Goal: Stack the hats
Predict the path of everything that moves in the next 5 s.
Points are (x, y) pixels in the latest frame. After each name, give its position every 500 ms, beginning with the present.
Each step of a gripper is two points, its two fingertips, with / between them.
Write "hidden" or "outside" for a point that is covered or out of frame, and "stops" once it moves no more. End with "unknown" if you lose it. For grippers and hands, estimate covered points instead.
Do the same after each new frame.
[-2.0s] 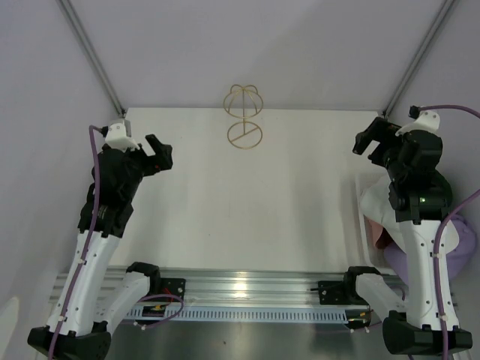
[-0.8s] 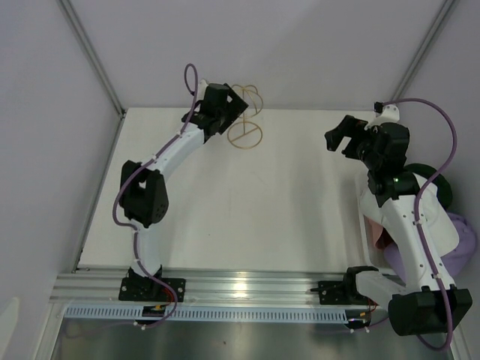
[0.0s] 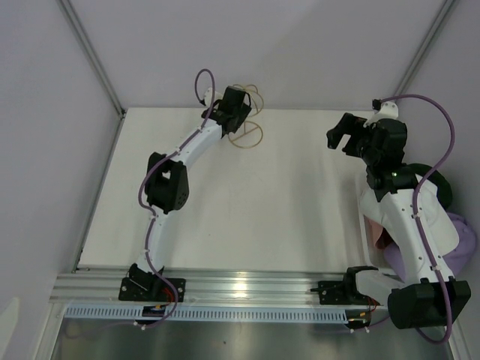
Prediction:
gold wire hat stand: (245, 116) (250, 121) (240, 147) (231, 178) (227, 190) stops
white cap: (409, 212) (409, 212) (409, 212) (409, 212) (409, 212) (409, 212) (409, 212) (408, 211) (397, 207) (328, 187) (258, 167)
robot's left gripper: (239, 123)/(247, 111) (240, 120)/(240, 120) (224, 148)/(224, 148) (217, 180)/(217, 180) (203, 200)/(223, 187) (179, 184)/(204, 175) (167, 191)/(193, 184) (170, 193)/(197, 186) (169, 192)/(196, 186) (166, 191)/(192, 185) (151, 186)/(178, 179)
robot's right gripper: (329, 132)/(354, 138) (329, 132)/(355, 138) (330, 141)/(355, 149) (332, 153)/(357, 162) (354, 153)/(383, 165) (380, 162)/(408, 174) (380, 180)/(402, 188) (386, 181)/(403, 186) (392, 182)/(396, 183) (361, 130)/(366, 131) (265, 136)/(269, 134)

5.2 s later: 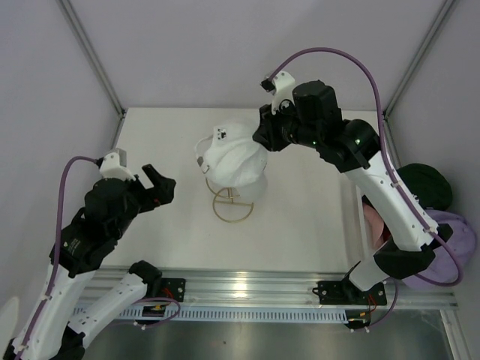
white cap: (234, 160) (237, 160) (233, 173) (235, 179) (236, 184) (232, 186) (229, 188) stops
robot's left gripper: (146, 188)/(173, 180) (143, 189)/(170, 181) (148, 191)/(175, 183) (156, 183)/(181, 171) (177, 184)/(198, 175) (183, 191)/(202, 183) (190, 194)/(194, 192) (193, 196)/(198, 194) (190, 199)/(199, 194) (184, 204)/(201, 194) (175, 186)/(197, 174)
robot's right gripper: (255, 136)/(258, 134) (245, 143)/(248, 141) (236, 153)/(239, 151) (232, 163)/(234, 161) (229, 172)/(241, 160) (229, 159)/(251, 140) (274, 160)/(300, 158) (276, 163)/(302, 165) (282, 162)/(306, 167) (279, 164)/(303, 168) (294, 141)/(320, 145)

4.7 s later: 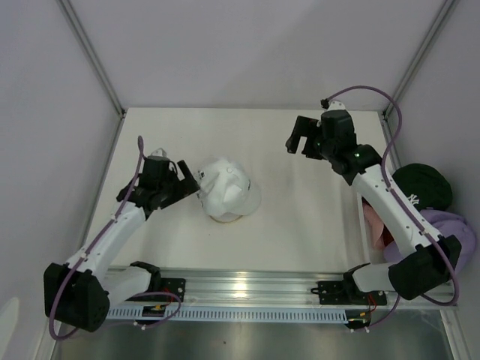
dark green cap: (409, 195) (409, 195) (409, 195) (409, 195) (408, 195) (403, 186) (378, 139) (257, 136) (224, 159) (227, 169) (228, 173)
robot's left gripper: (178, 198)/(199, 187) (172, 189)/(194, 177) (145, 164)/(170, 154) (151, 170)/(176, 161) (149, 173)/(175, 164) (149, 175)/(174, 166) (147, 171)/(173, 163) (153, 163)/(177, 155) (147, 162)/(170, 153) (148, 171)/(171, 160) (158, 178)/(180, 168)
robot's right gripper: (288, 144)/(313, 148) (301, 145)/(328, 150) (409, 144)/(434, 167) (434, 174)/(452, 201) (421, 179)/(436, 201) (423, 189)/(423, 189) (394, 134)/(394, 134) (270, 126)/(270, 126) (229, 146)/(229, 146) (238, 154)/(238, 154) (237, 164)/(237, 164)

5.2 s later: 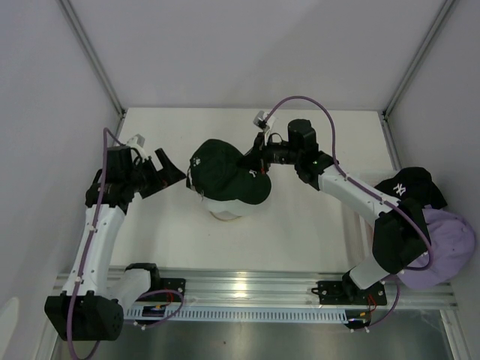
gold wire hat stand: (226, 187) (225, 186) (217, 185) (215, 185) (214, 185) (212, 184) (209, 182) (208, 179) stops
white cap: (229, 187) (229, 186) (222, 185) (220, 184) (219, 184) (217, 183) (213, 182) (212, 179) stops
dark green cap: (227, 173) (230, 173) (222, 174) (220, 174) (218, 174) (217, 173) (215, 174) (213, 174) (212, 171) stops
robot's left gripper: (164, 186)/(184, 175) (176, 184)/(194, 176) (171, 186)/(186, 179) (171, 189)/(187, 181) (169, 191)/(185, 183) (169, 191)/(185, 183) (166, 191)/(183, 183) (167, 191)/(182, 181) (169, 191)/(184, 181) (164, 198)/(184, 185) (146, 185)/(170, 172)
robot's right gripper: (236, 163)/(236, 163) (239, 163)/(239, 163) (239, 174)/(250, 162) (259, 175)/(276, 170) (250, 170)/(259, 176) (247, 174)/(251, 179) (249, 174)/(249, 174) (250, 181)/(250, 181) (244, 180)/(244, 180) (248, 191)/(258, 195) (276, 155)/(294, 161)

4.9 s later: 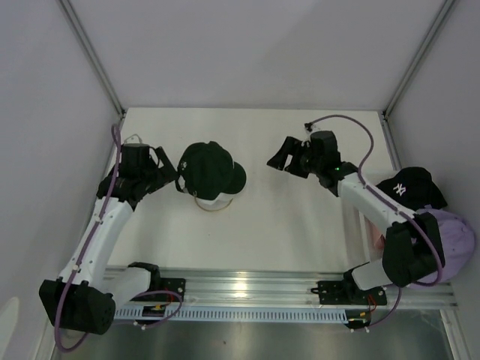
black cap: (403, 195) (403, 195) (403, 195) (403, 195) (403, 195) (403, 195) (397, 183) (325, 139) (232, 142) (225, 148) (218, 153)
robot's left gripper: (151, 187)/(174, 174) (134, 174)/(160, 162) (138, 170)/(165, 163) (139, 177)/(168, 172) (142, 169)/(171, 165) (142, 166)/(171, 162) (139, 166)/(169, 162) (144, 152)/(173, 150) (155, 136)/(181, 135) (148, 150)/(171, 141) (164, 155)/(172, 152)
robot's right gripper: (268, 164)/(284, 169) (365, 128)/(389, 146) (424, 163)/(448, 186) (420, 163)/(445, 182) (418, 167)/(441, 185) (418, 176)/(423, 179) (413, 161)/(416, 163) (356, 93)/(359, 93) (244, 124)/(244, 121) (220, 139)/(219, 137) (218, 136)/(217, 134)

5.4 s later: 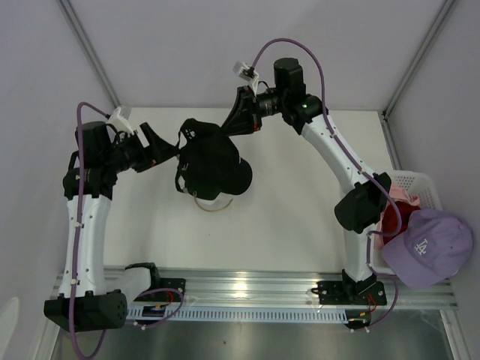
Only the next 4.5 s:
gold wire hat stand: (209, 177) (209, 177) (209, 177) (209, 177) (208, 177) (203, 176) (197, 177) (195, 179) stops
white cap: (211, 177) (211, 177) (211, 177) (211, 177) (210, 176) (205, 173) (200, 173) (197, 174) stops
dark green cap: (210, 170) (210, 170) (210, 170) (210, 170) (210, 169) (204, 169) (198, 171) (196, 173) stops
black cap: (213, 157) (212, 160) (212, 160) (212, 159) (211, 161) (205, 164) (199, 166) (197, 166) stops
robot's left gripper: (163, 157)/(179, 150) (168, 156)/(181, 148) (175, 153)/(181, 150) (173, 153)/(173, 153) (175, 162)/(175, 162) (173, 181)/(173, 181) (173, 190)/(173, 190) (168, 197)/(173, 193) stops
robot's right gripper: (220, 135)/(219, 133) (216, 140)/(215, 139) (217, 141)/(215, 139) (223, 136)/(223, 134) (227, 140)/(227, 138) (229, 154)/(236, 142) (240, 125)/(253, 123) (223, 141)/(237, 138) (219, 143)/(231, 143) (220, 146)/(224, 148)

